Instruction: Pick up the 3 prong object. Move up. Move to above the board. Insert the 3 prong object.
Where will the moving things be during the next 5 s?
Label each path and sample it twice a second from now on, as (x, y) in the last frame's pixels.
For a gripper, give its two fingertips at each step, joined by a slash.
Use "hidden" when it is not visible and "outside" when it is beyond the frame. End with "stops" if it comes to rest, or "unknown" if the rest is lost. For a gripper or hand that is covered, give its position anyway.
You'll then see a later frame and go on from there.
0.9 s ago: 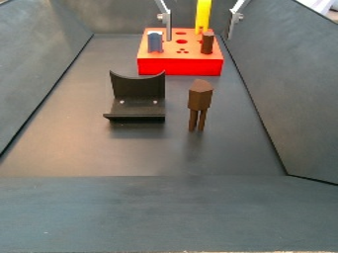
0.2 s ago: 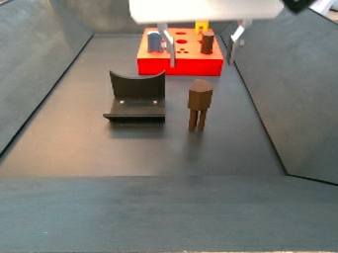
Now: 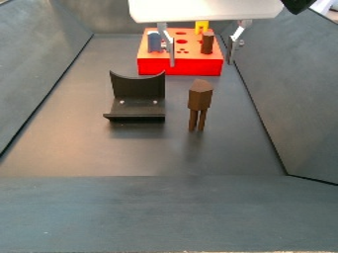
brown three-prong object: (200, 102) (200, 102) (200, 102) (201, 103) (203, 103) (203, 102) (204, 89) (211, 67) (220, 44) (228, 20) (229, 5)
gripper: (176, 64)/(225, 63) (177, 67)/(226, 66) (179, 72)/(226, 70) (180, 99)/(225, 101) (192, 107)/(212, 109) (192, 105)/(212, 106) (193, 96)/(214, 97) (196, 79)/(219, 80) (203, 56)/(231, 58) (212, 13)/(246, 16) outside

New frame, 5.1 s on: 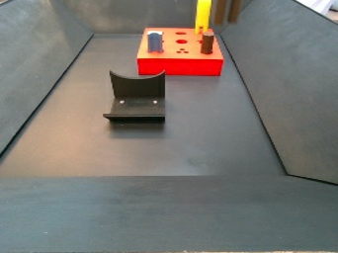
brown three-prong object: (229, 3) hidden hidden hidden hidden hidden hidden (196, 1) (191, 8) (187, 24) (184, 28)
gripper: outside outside outside outside outside outside outside outside (184, 3)/(199, 3) (181, 28)/(194, 29) (179, 29)/(191, 31)

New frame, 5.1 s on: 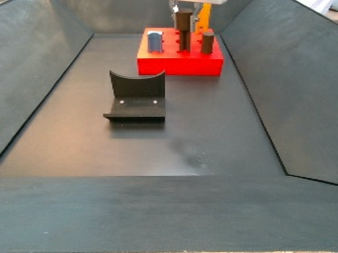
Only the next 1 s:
brown three-prong object: (184, 28) (182, 35) (181, 41)
gripper: (179, 29)/(191, 31) (176, 32)/(188, 35) (176, 45)/(187, 48)

